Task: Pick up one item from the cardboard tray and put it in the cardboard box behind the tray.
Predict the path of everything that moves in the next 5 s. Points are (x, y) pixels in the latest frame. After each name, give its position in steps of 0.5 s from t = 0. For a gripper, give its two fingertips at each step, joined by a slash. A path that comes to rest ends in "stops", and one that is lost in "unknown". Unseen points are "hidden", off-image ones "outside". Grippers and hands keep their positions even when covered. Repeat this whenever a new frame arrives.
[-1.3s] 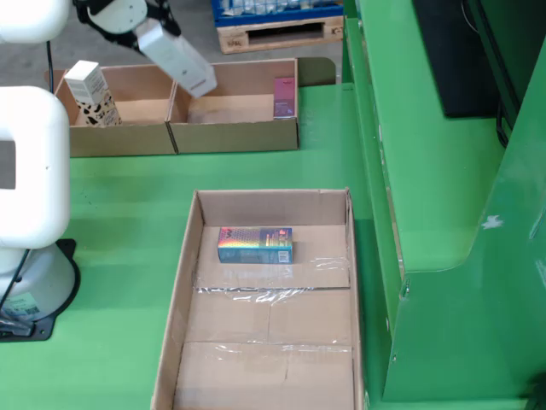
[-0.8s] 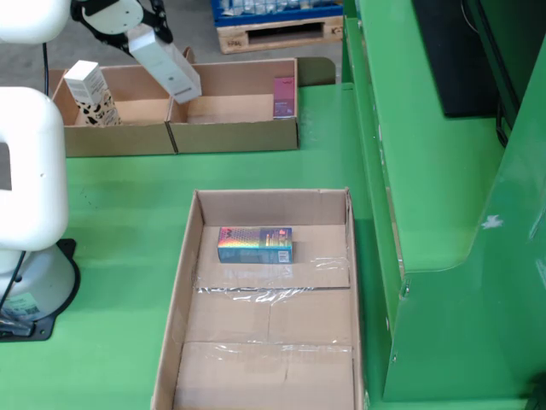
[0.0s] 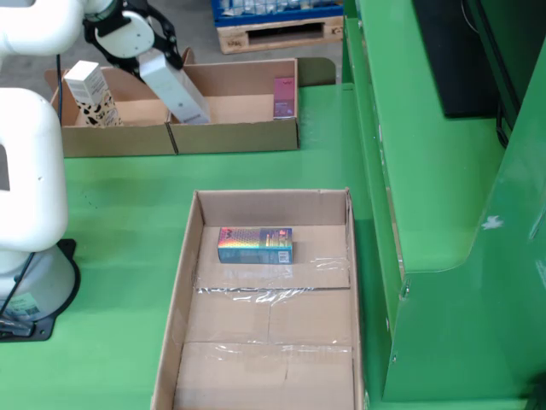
white rectangular carton: (175, 91) (177, 98) (178, 101) (179, 101) (181, 102) stops
robot's right gripper: (148, 80)/(171, 71) (150, 92)/(173, 84) (150, 93)/(174, 84) (138, 93)/(181, 77) (123, 91)/(182, 69) (123, 91)/(182, 69) (123, 91)/(182, 69) (123, 91)/(182, 69) (120, 84)/(177, 58) (129, 92)/(180, 55) (120, 58)/(167, 11)

